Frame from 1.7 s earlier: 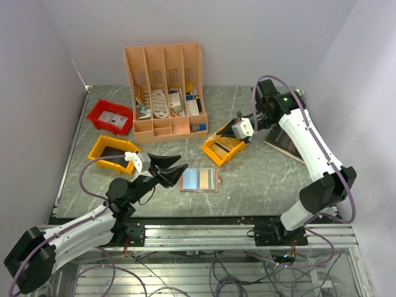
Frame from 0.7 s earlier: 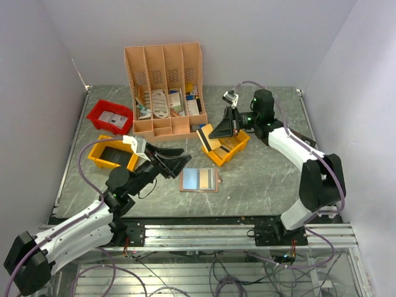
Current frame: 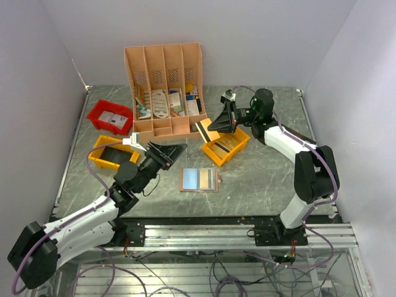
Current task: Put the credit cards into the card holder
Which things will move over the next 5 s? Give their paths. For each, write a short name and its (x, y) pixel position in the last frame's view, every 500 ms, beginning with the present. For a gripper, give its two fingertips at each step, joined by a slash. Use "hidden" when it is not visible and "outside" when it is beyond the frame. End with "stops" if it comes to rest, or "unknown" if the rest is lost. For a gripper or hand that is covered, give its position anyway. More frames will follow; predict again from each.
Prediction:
gold credit card with black stripe: (207, 130) (207, 135) (206, 140) (204, 144) (201, 147) (198, 150) (193, 162) (191, 170) (190, 173) (191, 176) (193, 176)
yellow bin with gold cards: (225, 146) (225, 146) (225, 146) (225, 146) (226, 146) (226, 145) (226, 144) (228, 142) (231, 140) (232, 137) (232, 136)
robot's left gripper: (182, 147)/(185, 143) (188, 142)/(190, 142) (190, 137)/(193, 138) (195, 138)/(197, 139) (197, 140)/(198, 140) (195, 142)/(195, 142) (185, 161)/(185, 161) (184, 165)/(184, 165) (184, 169)/(184, 169) (186, 172)/(186, 172) (188, 171)/(188, 171)
robot's right gripper: (207, 128)/(207, 129) (207, 135)/(206, 135) (206, 138)/(205, 138) (204, 142)/(204, 142) (203, 144)/(203, 144) (204, 143)/(204, 139) (215, 157)/(215, 156) (211, 167)/(211, 167) (215, 160)/(215, 160) (212, 164)/(213, 162) (210, 184)/(209, 177)

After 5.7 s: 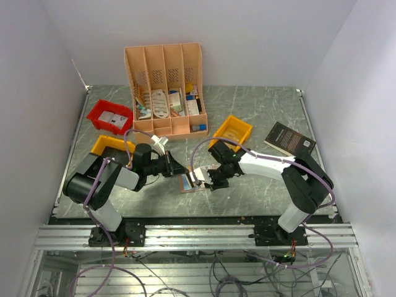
robot's right gripper: (211, 190)/(211, 189) (212, 187)/(212, 186) (216, 180)/(215, 170) (216, 180)/(216, 172) (216, 180)/(215, 172) stops

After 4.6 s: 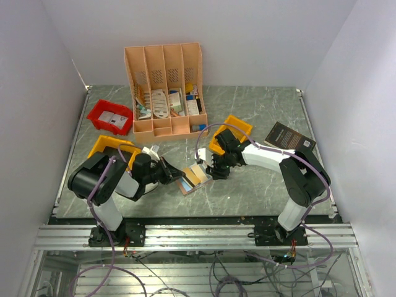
robot's right gripper: (213, 179)/(213, 172) (213, 179)/(213, 172) (213, 179)/(213, 172) (213, 179)/(213, 172) (212, 179)/(213, 172) (212, 179)/(212, 172) (212, 179)/(212, 172) (212, 179)/(212, 170) (196, 182)/(196, 181) (187, 180)/(187, 179) (187, 176)/(187, 175)

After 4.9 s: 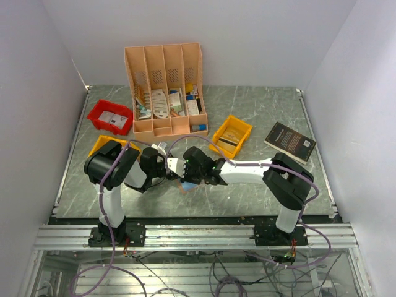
gold credit card with black stripe: hidden hidden (199, 170) hidden hidden (196, 161) (197, 161) (196, 163) (198, 168) stops
robot's left gripper: (190, 172)/(191, 171) (190, 172)/(192, 170) (189, 171)/(191, 169) (188, 173)/(188, 173) (188, 173)/(188, 173) (188, 172)/(188, 172) (179, 160)/(181, 160) (182, 157)/(183, 157) (192, 158)/(194, 158) (187, 142)/(189, 142) (127, 136)/(143, 137)
robot's right gripper: (187, 176)/(187, 176) (190, 174)/(191, 173) (197, 167)/(197, 167) (195, 173)/(195, 173) (194, 173)/(195, 172) (196, 170)/(196, 169) (204, 154)/(205, 154) (208, 159)/(208, 158) (206, 167)/(206, 166) (207, 158)/(207, 156) (206, 163)/(206, 159)

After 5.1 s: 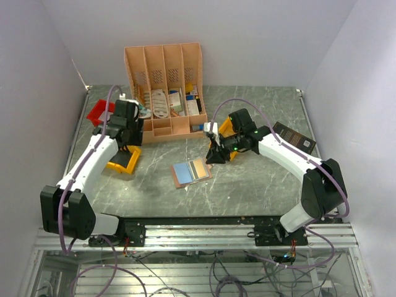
black credit card: (120, 157) (120, 157) (120, 157) (123, 158) (128, 159) (132, 159) (132, 159) (133, 159) (135, 160) stops
yellow bin with black cards: (116, 155) (116, 155) (116, 155) (120, 156) (126, 156) (131, 157) (132, 157) (132, 157) (134, 158) stops
robot's left gripper: (120, 139)/(136, 141) (112, 150)/(128, 151) (116, 157)/(130, 158) (125, 157)/(131, 157) (134, 155)/(136, 155) (140, 156)/(142, 156) (143, 156)/(145, 155) (144, 159)/(147, 159) (149, 159)/(149, 159) (141, 152)/(141, 152) (147, 159)/(147, 159)

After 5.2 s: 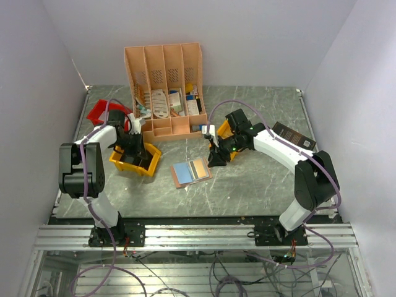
black credit card: (136, 158) (137, 158) (138, 157) (139, 155) (139, 155) (139, 155) (138, 154) (134, 151) (131, 144) (154, 138) (176, 142)
robot's left gripper: (148, 158)/(148, 158) (150, 160)/(151, 160) (152, 162)/(152, 162) (144, 156)/(144, 156) (145, 157)/(146, 156) (145, 158)/(146, 157) (143, 157)/(145, 157) (138, 152)/(138, 152) (127, 140)/(127, 140) (157, 137)/(157, 137) (184, 142)/(184, 142)
robot's right gripper: (208, 166)/(208, 161) (208, 166)/(208, 160) (209, 165)/(209, 160) (209, 165)/(209, 160) (209, 166)/(209, 161) (209, 166)/(209, 161) (209, 166)/(209, 161) (209, 166)/(209, 161) (209, 167)/(208, 161) (211, 157)/(212, 150) (215, 136)/(215, 126)

